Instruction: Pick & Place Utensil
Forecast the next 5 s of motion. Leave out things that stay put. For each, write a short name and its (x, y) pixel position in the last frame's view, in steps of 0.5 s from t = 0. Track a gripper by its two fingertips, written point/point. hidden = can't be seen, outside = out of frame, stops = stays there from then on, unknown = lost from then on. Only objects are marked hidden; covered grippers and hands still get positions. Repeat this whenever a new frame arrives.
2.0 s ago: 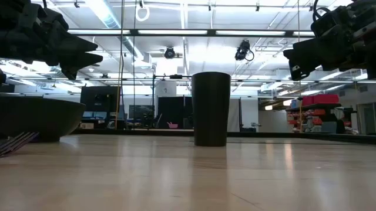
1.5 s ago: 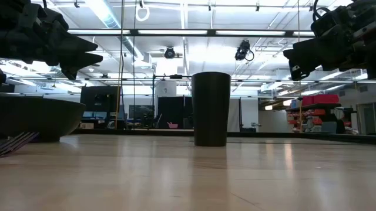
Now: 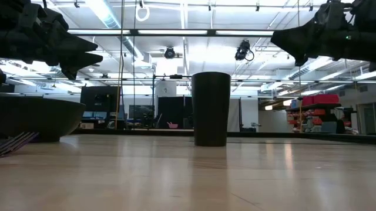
tall black cup: (211, 109) (211, 109) (211, 109) (211, 109) (211, 109) (211, 109) (209, 108) (208, 105) (237, 80) (279, 96) (290, 111)
robot's right gripper: (273, 34)/(271, 39) (272, 36)/(270, 40) (266, 45)/(256, 56) (261, 82)/(251, 91) (236, 98)/(228, 103) (215, 89)/(208, 96) (211, 80)/(204, 90) (208, 75)/(203, 85) (233, 63)/(247, 65) (270, 83)/(289, 84) (282, 100)/(303, 99)

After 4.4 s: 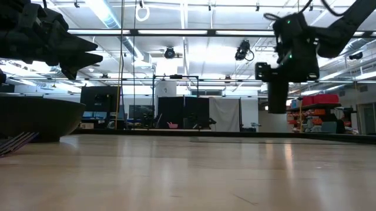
tall black cup: (278, 94) (289, 109) (294, 118) stops
robot's right gripper: (268, 81)/(288, 82) (281, 99)/(302, 98) (283, 107)/(304, 106) (280, 107)/(302, 106) (280, 102)/(300, 102) (281, 107)/(302, 106) (280, 111)/(304, 111) (283, 121)/(306, 120) (278, 132)/(300, 129) (220, 75)/(228, 89) (195, 29)/(191, 47)

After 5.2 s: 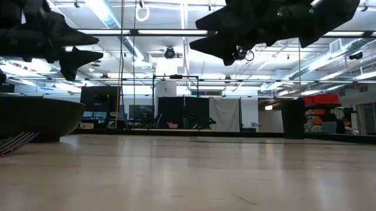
dark bowl: (35, 118) (35, 118) (35, 118) (35, 118) (35, 118) (33, 118) (29, 118) (49, 110) (112, 94) (170, 95) (187, 110)
robot's left gripper: (103, 55)/(99, 42) (104, 53)/(102, 39) (104, 41)/(98, 20) (75, 66)/(77, 52) (44, 106)/(49, 103) (40, 113)/(44, 112) (42, 112)/(42, 112) (55, 99)/(55, 99) (122, 82)/(122, 82) (194, 79)/(194, 79) (193, 96)/(193, 96)
robot's right gripper: (198, 26)/(192, 46) (197, 26)/(193, 46) (197, 26)/(193, 46) (194, 33)/(194, 49) (194, 33)/(194, 49) (194, 33)/(194, 49) (194, 33)/(194, 49) (199, 24)/(195, 41) (242, 31)/(234, 42) (288, 33)/(277, 44) (292, 51)/(281, 59)

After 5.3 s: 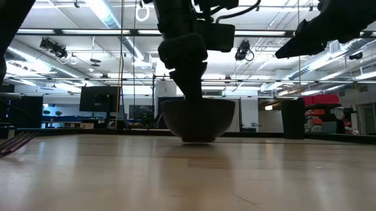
dark bowl: (198, 120) (200, 122) (200, 122) (200, 122) (200, 122) (201, 122) (204, 120) (227, 107) (254, 107) (257, 119) (258, 123)
robot's left gripper: (201, 110)/(201, 110) (198, 109)/(197, 110) (165, 46)/(162, 41) (147, 80)/(146, 76) (161, 77)/(163, 73) (162, 76)/(164, 73) (164, 75)/(166, 72) (164, 75)/(166, 72) (167, 73)/(169, 69) (168, 72)/(171, 67) (170, 70)/(172, 65)
robot's right gripper: (289, 46)/(278, 55) (269, 53)/(257, 62) (208, 75)/(204, 79) (199, 106)/(197, 106) (202, 109)/(201, 109) (199, 107)/(199, 107) (202, 110)/(202, 110) (223, 88)/(223, 88) (241, 103)/(242, 103) (241, 110)/(242, 110) (243, 114)/(243, 114)

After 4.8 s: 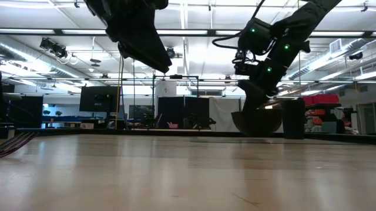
robot's left gripper: (169, 71)/(172, 66) (170, 70)/(172, 65) (170, 69)/(172, 65) (169, 70)/(172, 64) (170, 69)/(172, 64) (170, 69)/(173, 64) (180, 59)/(183, 53) (183, 56)/(186, 50) stops
robot's right gripper: (243, 115)/(244, 115) (243, 115)/(243, 114) (242, 115)/(245, 114) (246, 117)/(250, 116) (245, 116)/(250, 115) (238, 83)/(244, 86) (290, 50)/(275, 66) outside outside outside outside

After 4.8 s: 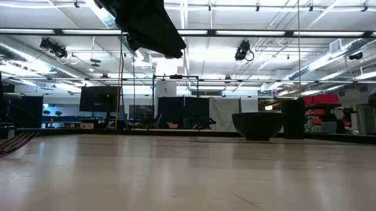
robot's left gripper: (182, 55)/(185, 49) (182, 55)/(185, 49) (182, 55)/(185, 49) (182, 55)/(185, 49) (182, 55)/(185, 49) (182, 55)/(185, 49) (182, 55)/(185, 49) (182, 55)/(185, 49) (182, 55)/(185, 49) (177, 45)/(179, 39) (175, 44)/(175, 39)
robot's right gripper: outside outside outside outside outside outside outside outside outside outside (263, 46)/(264, 46)

